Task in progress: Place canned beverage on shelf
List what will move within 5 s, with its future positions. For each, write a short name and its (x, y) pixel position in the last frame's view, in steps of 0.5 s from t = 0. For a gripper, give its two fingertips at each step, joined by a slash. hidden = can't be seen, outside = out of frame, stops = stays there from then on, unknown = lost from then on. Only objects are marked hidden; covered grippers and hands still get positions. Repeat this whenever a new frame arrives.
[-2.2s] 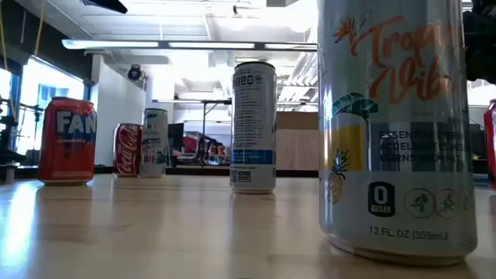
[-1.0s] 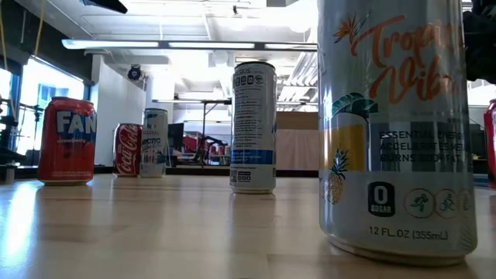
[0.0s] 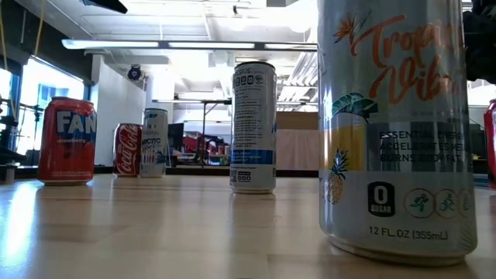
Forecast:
robot's right gripper: (413, 69)/(402, 85) (413, 69)/(402, 85) (413, 69)/(402, 85) (413, 69)/(402, 85) (389, 79)/(383, 94) (385, 80)/(381, 96) (381, 75)/(377, 90) (383, 59)/(378, 74) (401, 29)/(397, 41) (470, 69)/(470, 78) (475, 93)/(480, 105)

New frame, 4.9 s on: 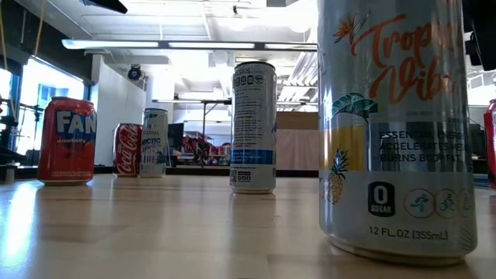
robot's right gripper: (480, 88)/(484, 101) outside outside outside outside outside outside outside outside outside outside

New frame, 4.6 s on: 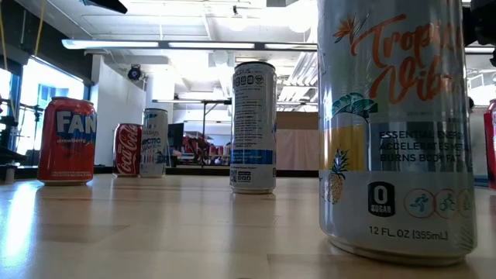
red soda can: (494, 145) (494, 145) (494, 144) (494, 144) (494, 144) (494, 144) (494, 141) (494, 136) hidden (485, 89) (471, 83)
robot's right gripper: outside outside outside outside outside outside outside outside outside (488, 70)/(491, 82) (436, 95)/(436, 100)

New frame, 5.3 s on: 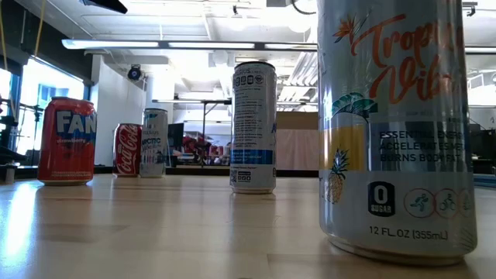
robot's right gripper: (394, 95)/(393, 98) (356, 79)/(358, 83) (358, 81)/(358, 84) (362, 78)/(362, 79) (364, 76)/(364, 77) (364, 84)/(362, 85) (368, 87)/(367, 87) (370, 88)/(372, 89) (364, 76)/(368, 78) (364, 77)/(370, 78) (365, 62)/(380, 66)

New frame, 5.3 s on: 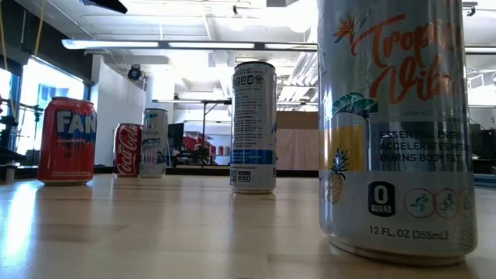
robot's right gripper: (367, 55)/(390, 64) (393, 61)/(422, 84) (379, 72)/(405, 96) (356, 78)/(385, 95) (345, 88)/(379, 103) (352, 93)/(388, 106) (354, 99)/(390, 104) (358, 104)/(395, 107) (357, 99)/(394, 102) (356, 96)/(393, 100) (353, 93)/(389, 99)

